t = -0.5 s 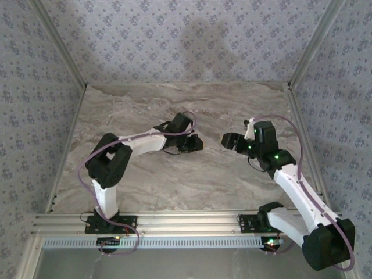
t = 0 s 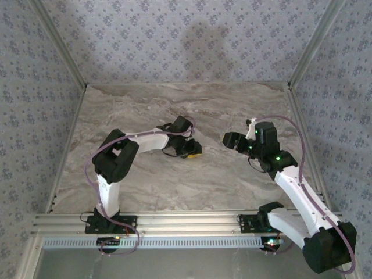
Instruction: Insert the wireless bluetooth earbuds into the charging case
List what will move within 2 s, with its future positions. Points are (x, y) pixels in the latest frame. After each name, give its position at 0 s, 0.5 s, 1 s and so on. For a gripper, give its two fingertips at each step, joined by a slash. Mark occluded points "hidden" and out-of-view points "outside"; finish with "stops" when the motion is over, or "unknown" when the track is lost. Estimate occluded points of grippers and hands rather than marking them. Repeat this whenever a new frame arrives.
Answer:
robot's left gripper: (195, 155)/(200, 154) (167, 132)/(182, 130) (96, 145)/(117, 140) (100, 138)/(120, 134) (103, 136)/(122, 133)
robot's right gripper: (224, 137)/(235, 141) (230, 135)/(249, 138) (248, 133)/(267, 136) (244, 139)/(263, 138) (247, 134)/(266, 134)

